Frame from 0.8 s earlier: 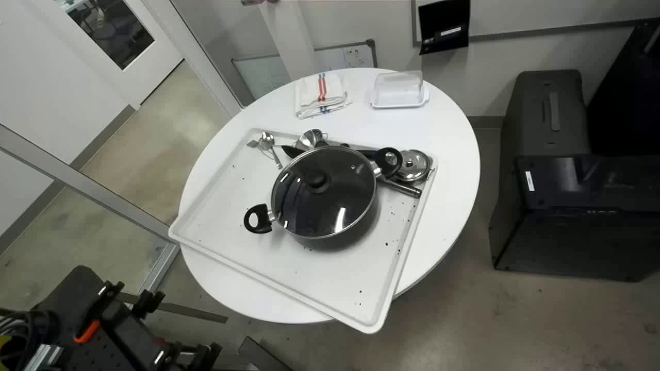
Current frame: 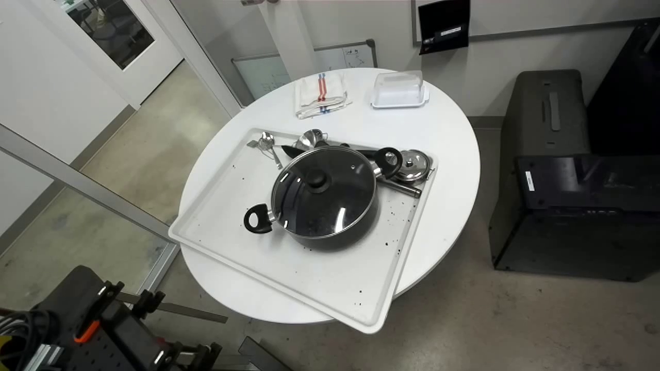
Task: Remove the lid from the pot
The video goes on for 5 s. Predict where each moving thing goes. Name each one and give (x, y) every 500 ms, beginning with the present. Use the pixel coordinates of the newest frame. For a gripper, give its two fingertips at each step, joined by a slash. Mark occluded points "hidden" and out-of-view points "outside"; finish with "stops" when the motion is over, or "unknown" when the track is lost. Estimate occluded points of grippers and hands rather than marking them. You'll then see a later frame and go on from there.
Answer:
gripper: outside outside outside outside (125, 99)/(110, 77) (218, 108)/(197, 89) (269, 133)/(246, 113) (299, 163)/(277, 141) (318, 179)/(297, 156) (327, 187)/(306, 165) (326, 186)/(306, 165)

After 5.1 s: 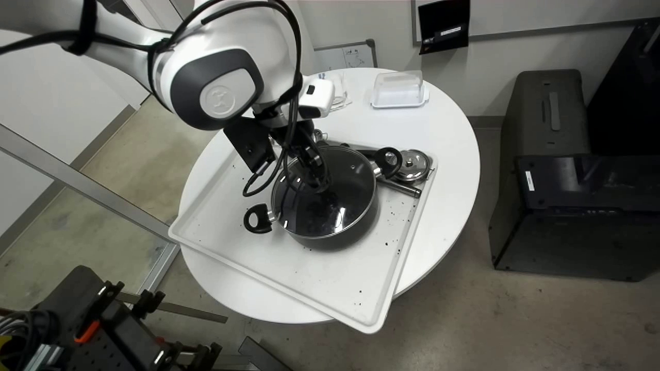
glass lid with black knob: (323, 190) (323, 190) (323, 190) (319, 181) (296, 175) (264, 172) (242, 176) (223, 181) (225, 189) (234, 198) (242, 207)
gripper: (325, 185)/(308, 167) (325, 185)/(314, 173) (325, 185)/(314, 173) (323, 176)/(311, 164) (302, 162)/(290, 152) (266, 160)/(254, 154) (233, 163)/(222, 159) (216, 169)/(206, 166) (221, 180)/(210, 177) (231, 190)/(220, 187) (241, 198)/(231, 195)

